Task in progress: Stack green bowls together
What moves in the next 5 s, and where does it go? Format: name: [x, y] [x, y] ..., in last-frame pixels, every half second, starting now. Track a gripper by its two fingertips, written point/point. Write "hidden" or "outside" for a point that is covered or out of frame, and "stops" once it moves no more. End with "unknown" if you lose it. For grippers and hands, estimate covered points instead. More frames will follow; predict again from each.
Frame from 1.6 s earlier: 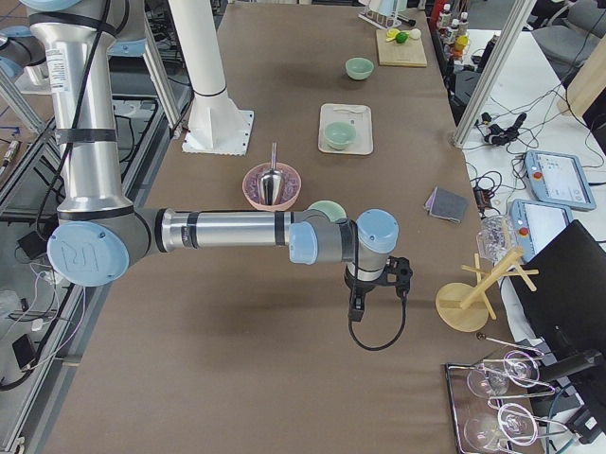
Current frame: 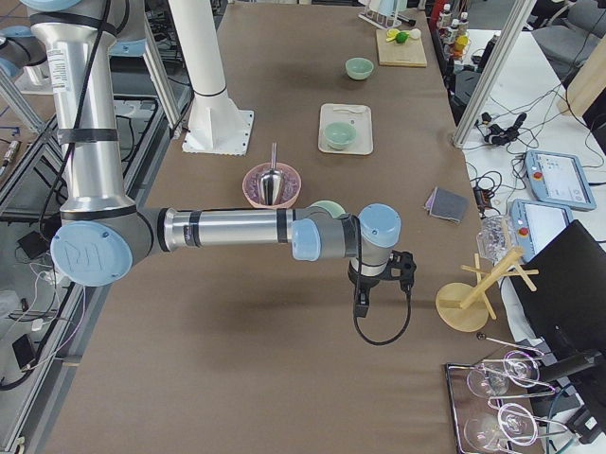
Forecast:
robot's left gripper: outside outside outside outside outside/[357, 4] [358, 26]/[359, 35] [359, 42]/[359, 51] [355, 51]/[355, 59] [354, 54]/[354, 60] stops
robot's right gripper: [359, 280]/[358, 312] [361, 278]/[361, 309] [361, 277]/[361, 308] [363, 272]/[364, 303] [364, 268]/[364, 299] [363, 265]/[363, 296] [362, 262]/[362, 293] [361, 261]/[360, 291] [360, 259]/[359, 289] stops

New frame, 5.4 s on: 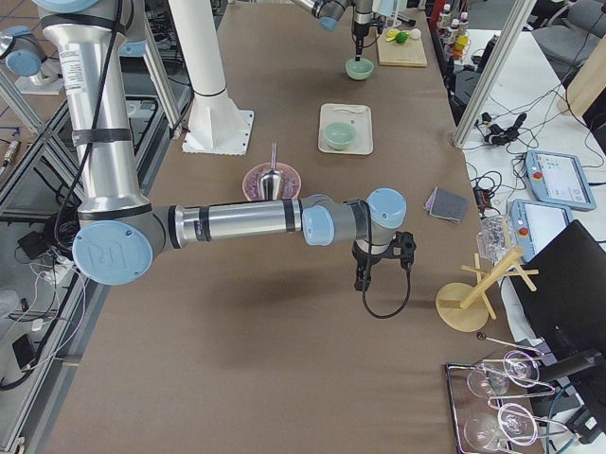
green bowl: [359, 68] [360, 66] [361, 64] [369, 62] [376, 59] [379, 58] [379, 58] [380, 58] [380, 58] [377, 61] [367, 76]
green bowl: hidden hidden hidden [326, 219] [326, 219] [326, 219] [326, 219] [324, 218] [322, 217] [331, 208] [340, 198]
robot's left gripper: [354, 57]/[354, 60] [354, 58]/[354, 58] [357, 54]/[357, 54] [364, 51]/[364, 51] [369, 47]/[369, 47] [371, 47]/[372, 47] [372, 47]/[372, 47] [372, 47]/[372, 47] [372, 47]/[372, 47] [372, 47]/[372, 47] [364, 61]/[364, 61]
robot's right gripper: [360, 257]/[358, 286] [360, 256]/[358, 285] [365, 248]/[364, 277] [365, 221]/[363, 246] [354, 215]/[353, 238] [333, 215]/[334, 238] [322, 222]/[323, 241] [321, 230]/[321, 237] [322, 232]/[322, 233] [332, 221]/[332, 222] [342, 207]/[342, 208]

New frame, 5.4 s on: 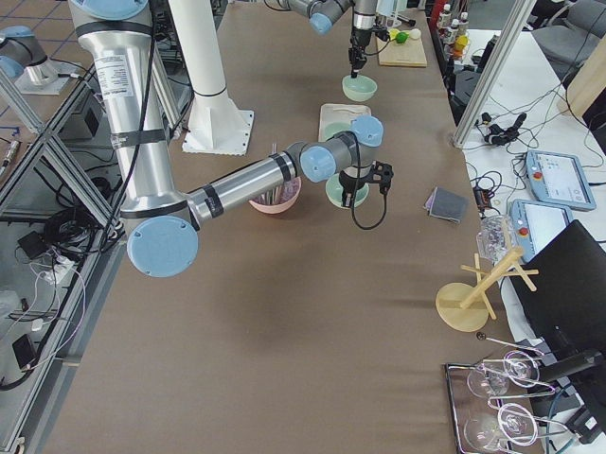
green bowl: [359, 88] [351, 101] [342, 114] [340, 120] [340, 124] [340, 126] [341, 127] stops
robot's left gripper: [350, 76]/[351, 77] [339, 93]/[339, 93] [334, 103]/[334, 104] [333, 108]/[333, 108] [334, 112]/[334, 112] [333, 114]/[333, 114] stops

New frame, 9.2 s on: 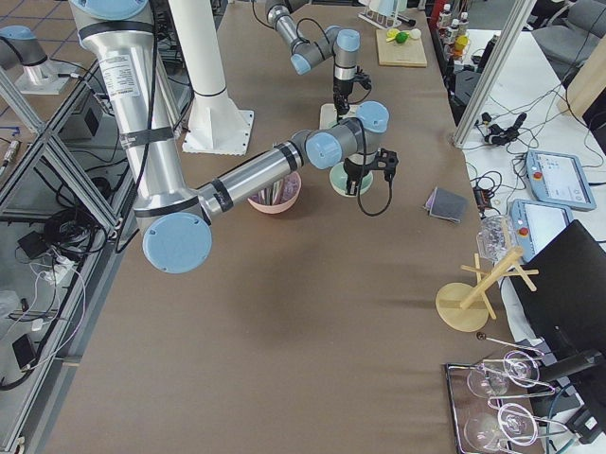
green bowl: [351, 179] [354, 170] [357, 161] [358, 151] [353, 131] [354, 122] [354, 120] [348, 124] [344, 127] stops
robot's left gripper: [336, 120]/[337, 121] [337, 119]/[339, 122] [336, 110]/[343, 120] [343, 89]/[348, 99] [352, 61]/[355, 71] stops
robot's right gripper: [349, 193]/[349, 194] [349, 193]/[349, 194] [349, 190]/[349, 191] [356, 161]/[356, 162] [351, 140]/[351, 141] [358, 134]/[358, 135] [353, 130]/[353, 131] [347, 134]/[347, 134] [344, 136]/[344, 137] stops

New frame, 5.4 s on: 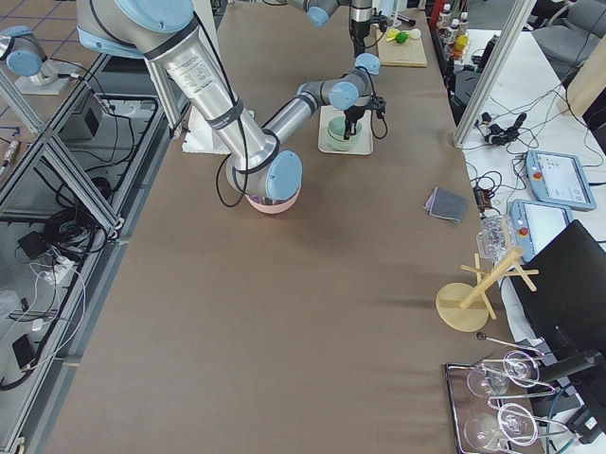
robot's left gripper: [353, 57]/[356, 67] [353, 57]/[356, 67] [353, 58]/[356, 68] [353, 58]/[356, 68] [353, 58]/[356, 68] [353, 58]/[356, 68] [358, 50]/[360, 60] [370, 18]/[369, 29] [366, 2]/[367, 11] outside/[359, 6] outside/[350, 5]
robot's right gripper: [346, 139]/[346, 139] [346, 139]/[346, 140] [347, 141]/[347, 142] [347, 141]/[347, 142] [347, 140]/[347, 141] [348, 132]/[349, 143] [355, 120]/[355, 137] [366, 152]/[368, 171] [378, 220]/[383, 246] [358, 275]/[359, 306] [348, 282]/[347, 315]

